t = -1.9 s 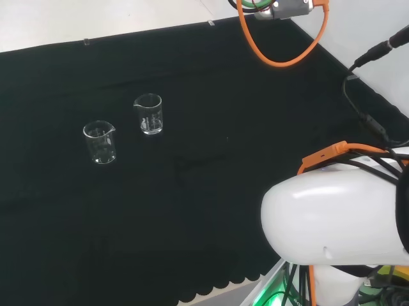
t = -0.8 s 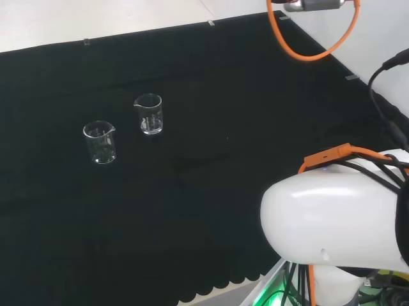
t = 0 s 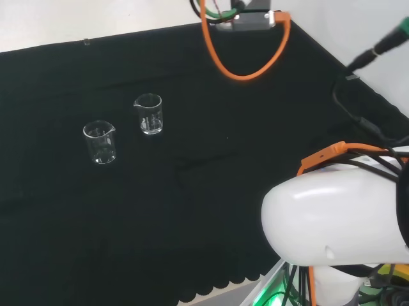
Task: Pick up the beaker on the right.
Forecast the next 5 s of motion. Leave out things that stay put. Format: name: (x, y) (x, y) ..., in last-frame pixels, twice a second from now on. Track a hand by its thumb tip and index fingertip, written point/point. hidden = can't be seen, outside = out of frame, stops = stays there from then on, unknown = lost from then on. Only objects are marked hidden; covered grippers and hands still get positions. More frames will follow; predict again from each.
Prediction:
white and black robot hand: outside (158, 8)/(164, 0) (165, 21)/(171, 6) (173, 34)/(177, 11) (167, 47)/(171, 26) (161, 59)/(165, 40) (159, 72)/(162, 50) (159, 85)/(160, 59) (158, 98)/(158, 68) (157, 102)/(155, 72) (156, 107)/(153, 78)

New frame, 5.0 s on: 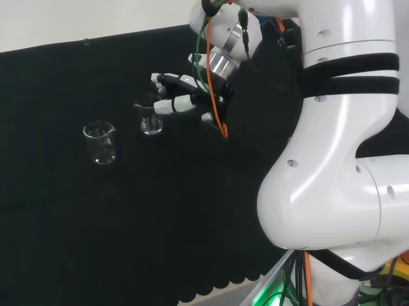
clear glass beaker: (150, 114) (150, 114) (150, 114) (150, 114) (149, 114) (148, 115) (146, 115) (145, 116) (145, 115) (142, 115) (141, 114)
white and black robot hand: (156, 107)/(153, 78) (151, 112)/(148, 82) (151, 113)/(150, 82) (151, 115)/(148, 86) (150, 116)/(148, 88) (145, 118)/(143, 91) (140, 120)/(137, 93) (140, 120)/(137, 94) (139, 120)/(135, 94) (135, 119)/(133, 95) (135, 117)/(133, 99)

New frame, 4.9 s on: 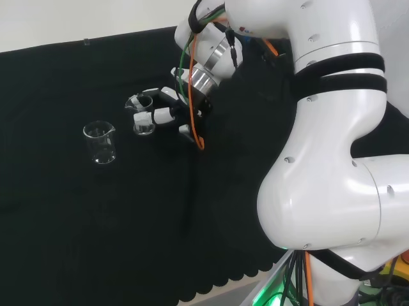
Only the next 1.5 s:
clear glass beaker: (141, 115) (139, 110) (141, 101) (144, 97)
white and black robot hand: (135, 119)/(134, 99) (133, 112)/(133, 95) (134, 104)/(134, 85) (136, 101)/(136, 81)

